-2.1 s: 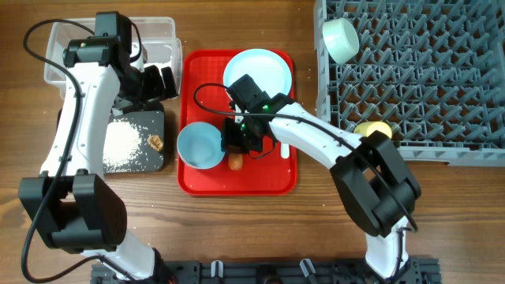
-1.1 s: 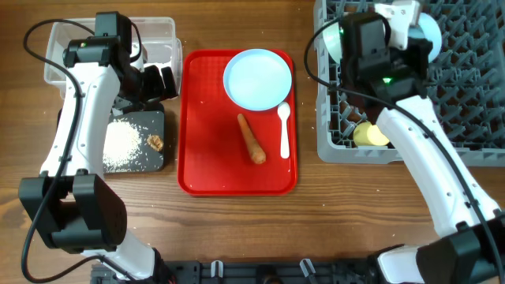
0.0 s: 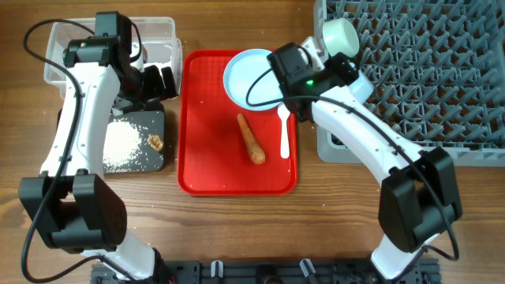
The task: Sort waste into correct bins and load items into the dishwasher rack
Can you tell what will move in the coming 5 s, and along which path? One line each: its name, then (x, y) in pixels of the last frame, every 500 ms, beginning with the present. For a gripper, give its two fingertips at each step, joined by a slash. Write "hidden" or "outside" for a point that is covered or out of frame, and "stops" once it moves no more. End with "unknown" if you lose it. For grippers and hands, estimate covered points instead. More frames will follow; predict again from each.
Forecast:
light blue plate: (257, 79) (257, 79) (257, 79) (256, 79) (252, 80) (246, 91) (267, 65) (348, 29) (400, 34) (395, 38) (391, 42)
robot's right gripper: (338, 78)/(356, 62) (317, 60)/(349, 42) (241, 82)/(270, 66) (271, 89)/(294, 90) (272, 95)/(284, 95) (277, 92)/(278, 92) (298, 50)/(298, 49) (419, 15)/(419, 16) (441, 30)/(442, 30) (405, 33)/(448, 28) (308, 59)/(345, 42)

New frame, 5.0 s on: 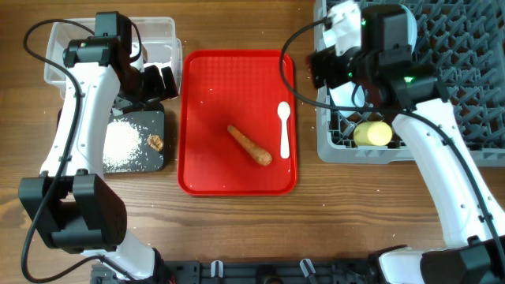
carrot: (250, 145) (250, 145) (250, 145) (249, 145) (241, 142) (209, 139) (85, 129) (107, 158) stops
robot's left gripper: (138, 107)/(176, 95) (138, 101)/(176, 89) (227, 108)/(259, 92) (233, 149)/(261, 133) (247, 149)/(252, 146) (220, 128)/(224, 126) (79, 121)/(81, 117) (106, 162)/(108, 154) (102, 146)/(114, 122) (158, 105)/(193, 91) (158, 103)/(194, 90)
robot's right gripper: (308, 59)/(345, 42) (305, 78)/(343, 71) (341, 75)/(381, 77) (341, 82)/(381, 84) (341, 82)/(381, 84) (340, 80)/(382, 82) (340, 80)/(382, 82) (341, 79)/(382, 81) (331, 70)/(368, 72) (288, 86)/(318, 85) (263, 121)/(286, 121)

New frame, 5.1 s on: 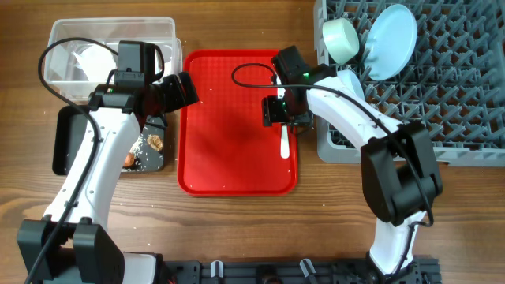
white plastic spoon: (284, 129) (283, 129) (257, 123) (238, 119) (244, 119) (272, 114) (402, 84) (408, 112) (402, 116) stops
robot's left gripper: (158, 103)/(194, 90) (158, 103)/(194, 90) (158, 103)/(194, 90) (147, 104)/(183, 88) (109, 125)/(137, 96) stops
robot's right gripper: (265, 121)/(288, 121) (271, 122)/(285, 122) (278, 119)/(278, 119) (244, 114)/(263, 102) (234, 115)/(247, 102) (254, 113)/(256, 112) (408, 75)/(411, 75) (408, 102)/(416, 104) (359, 80)/(400, 75) (336, 78)/(377, 72) (341, 145)/(382, 132)

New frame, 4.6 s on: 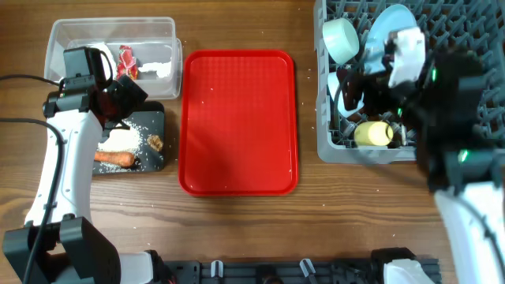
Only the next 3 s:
robot's left gripper: (109, 125)/(137, 96) (109, 125)/(137, 96) (109, 125)/(137, 96) (102, 128)/(132, 98) (117, 152)/(147, 136) (124, 155)/(160, 147) (124, 155)/(160, 147)
robot's right gripper: (339, 73)/(382, 61) (339, 152)/(379, 140) stops

